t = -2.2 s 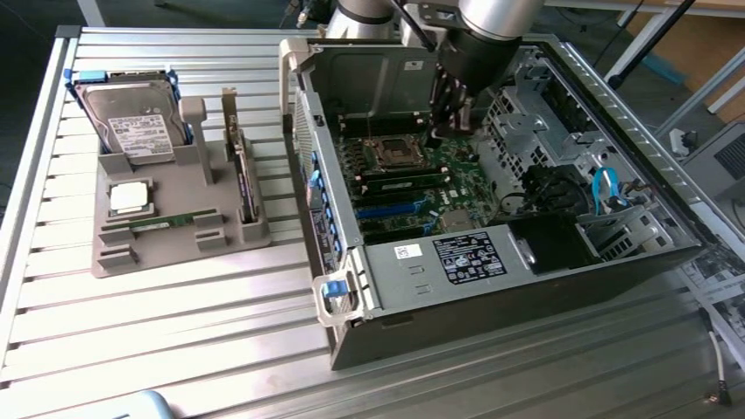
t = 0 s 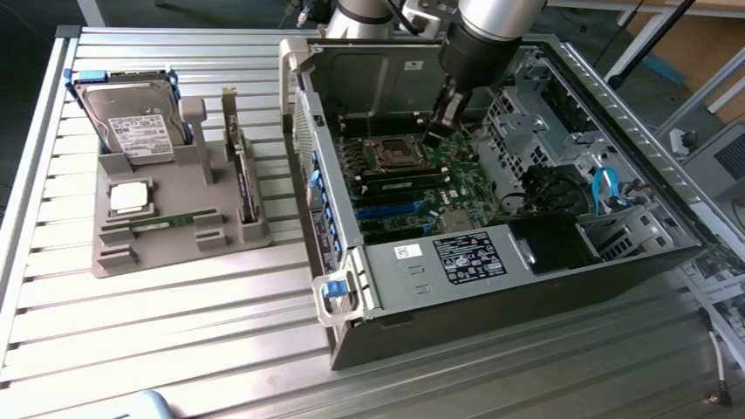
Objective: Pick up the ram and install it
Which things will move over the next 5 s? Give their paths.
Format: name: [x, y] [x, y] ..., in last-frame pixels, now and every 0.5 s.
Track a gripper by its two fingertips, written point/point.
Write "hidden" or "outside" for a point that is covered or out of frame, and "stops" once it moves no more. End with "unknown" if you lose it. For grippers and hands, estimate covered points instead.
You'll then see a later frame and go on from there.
black robot gripper: [443, 137]/[449, 119] [440, 136]/[452, 119] [437, 136]/[455, 119] [434, 135]/[457, 119] [432, 134]/[458, 119] [431, 133]/[460, 119] [430, 133]/[462, 120] [429, 132]/[464, 121] stops

